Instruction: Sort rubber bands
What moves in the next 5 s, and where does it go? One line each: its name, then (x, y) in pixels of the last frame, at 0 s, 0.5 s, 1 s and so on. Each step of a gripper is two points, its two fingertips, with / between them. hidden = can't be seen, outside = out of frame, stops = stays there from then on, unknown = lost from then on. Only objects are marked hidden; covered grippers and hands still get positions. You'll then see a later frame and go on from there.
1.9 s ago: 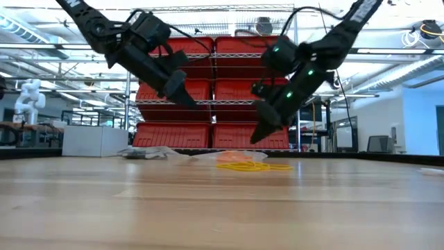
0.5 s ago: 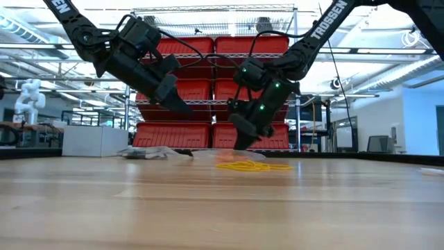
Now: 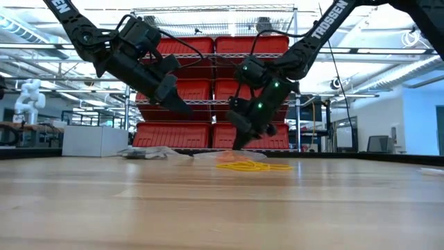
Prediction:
clear zip bag with white label: (436, 171) (436, 171) (436, 171) (407, 168) (379, 165) (361, 164) (358, 165) (344, 163) (306, 134) (278, 107) (265, 94)
robot's left gripper: (191, 113)/(191, 113) (190, 115)/(190, 115) (191, 115)/(191, 115) (191, 114)/(191, 114) (192, 113)/(192, 113) (192, 114)/(192, 114) (191, 114)/(191, 114) (191, 114)/(191, 114) (201, 99)/(201, 99) (218, 57)/(215, 51) (225, 47)/(222, 40)
robot's right gripper: (233, 151)/(233, 151) (284, 111)/(284, 111) (439, 138)/(439, 138) outside (354, 171)/(354, 171) (313, 133)/(313, 133) (324, 154)/(328, 151) (328, 170)/(330, 168) (297, 107)/(297, 107) (277, 63)/(277, 63) (270, 50)/(270, 50)

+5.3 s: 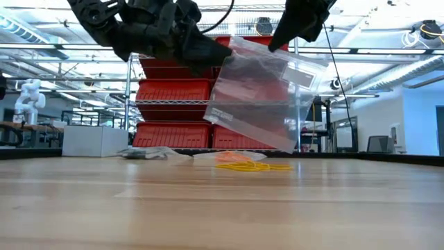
clear zip bag with white label: (265, 94) (266, 94) (263, 98) (261, 102) (251, 106) (248, 105) (248, 105) (249, 105) (251, 105) (252, 104) (251, 100)
robot's left gripper: (233, 59)/(230, 53) (235, 52)/(235, 50) (235, 51)/(235, 51) (235, 57)/(235, 57) (234, 60)/(234, 60) (234, 62)/(234, 62) (234, 63)/(234, 63) (234, 63)/(234, 63) (234, 63)/(234, 63) (233, 59)/(233, 59) (232, 56)/(232, 56)
robot's right gripper: (270, 50)/(270, 50) (270, 50)/(270, 50) (267, 47)/(267, 48) (239, 46)/(242, 51) (241, 55)/(241, 55) (255, 64)/(255, 64) (253, 52)/(255, 53) (242, 59)/(245, 62) (248, 65)/(249, 65) (278, 78)/(278, 78) (297, 84)/(297, 84)

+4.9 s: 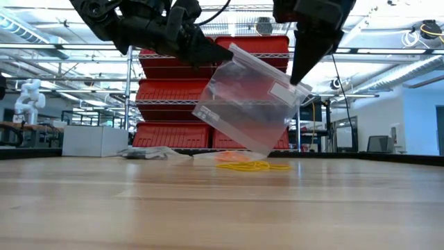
clear zip bag with white label: (251, 100) (251, 101) (250, 101) (249, 102) (247, 103) (242, 104) (237, 105) (244, 104) (244, 104) (243, 104) (232, 105)
robot's right gripper: (295, 83)/(295, 84) (305, 87)/(305, 87) (282, 60)/(283, 61) (263, 61)/(263, 61) (261, 60)/(261, 60) (260, 68)/(260, 68) (254, 71)/(254, 71) (260, 62)/(260, 62) (259, 65)/(259, 65) (256, 70)/(256, 70) (252, 73)/(252, 73)

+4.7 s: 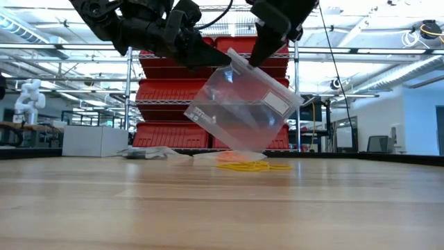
clear zip bag with white label: (243, 104) (225, 106) (230, 109) (218, 108) (220, 105) (218, 99) (212, 93) (227, 110) (215, 117) (205, 112) (201, 110)
robot's left gripper: (230, 61)/(230, 61) (230, 60)/(230, 60) (227, 66)/(227, 66) (226, 66)/(226, 66) (226, 65)/(226, 65) (230, 55)/(230, 55) (234, 52)/(234, 52) (223, 73)/(223, 73) (201, 77)/(201, 77) (186, 75)/(186, 75) (186, 74)/(186, 74)
robot's right gripper: (250, 67)/(250, 67) (243, 81)/(243, 81) (245, 95)/(245, 95) (225, 88)/(227, 89) (226, 91)/(226, 91) (226, 85)/(226, 85) (208, 82)/(212, 88) (230, 77)/(234, 85) (260, 71)/(261, 77) (263, 147)/(268, 149) (246, 167)/(254, 167)

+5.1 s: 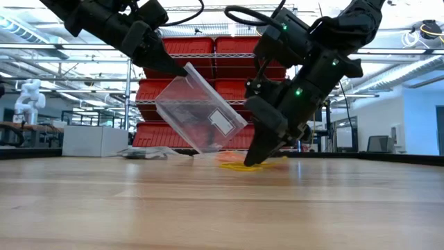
clear zip bag with white label: (201, 110) (201, 110) (199, 111) (199, 112) (198, 113) (197, 114) (192, 117) (191, 117) (191, 117) (191, 117) (202, 109)
bunch of yellow rubber bands: (257, 165) (255, 155) (259, 125) (285, 118) (292, 138) (294, 164) (294, 169) (294, 169) (294, 169) (298, 169) (298, 169)
yellow rubber band: (236, 167) (236, 167) (236, 167) (236, 167) (236, 167) (236, 167) (237, 166) (237, 162) (246, 164) (250, 144) (232, 77)
robot's left gripper: (186, 75)/(186, 75) (186, 75)/(186, 75) (185, 76)/(185, 76) (184, 77)/(184, 77) (184, 77)/(184, 77) (184, 77)/(184, 77) (182, 82)/(182, 82) (181, 83)/(181, 83) (181, 83)/(181, 83) (181, 83)/(181, 83) (185, 73)/(185, 73)
robot's right gripper: (249, 172)/(255, 172) (257, 143)/(257, 143) (259, 96)/(259, 96) (275, 72)/(275, 72) (286, 62)/(287, 66) (268, 95)/(272, 100) (223, 161)/(229, 155) (237, 174)/(241, 167) (249, 180)/(249, 178) (242, 144)/(242, 144) (226, 72)/(226, 72)

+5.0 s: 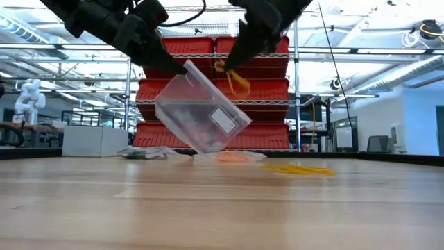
yellow rubber band: (232, 77) (227, 81) (217, 87) (213, 96) (215, 98) (221, 91) (224, 90) (224, 94) (225, 96) (224, 98) (216, 111)
robot's left gripper: (185, 73)/(185, 73) (188, 65)/(188, 65) (190, 65)/(190, 65) (198, 72)/(198, 72) stops
robot's right gripper: (226, 72)/(226, 72) (217, 73)/(217, 73) (209, 79)/(209, 79) (206, 89)/(207, 90) (205, 87)/(208, 88) (204, 74)/(204, 74) (208, 76)/(208, 76) (218, 80)/(218, 80) (217, 74)/(217, 74) (218, 80)/(218, 80) (210, 98)/(210, 98)

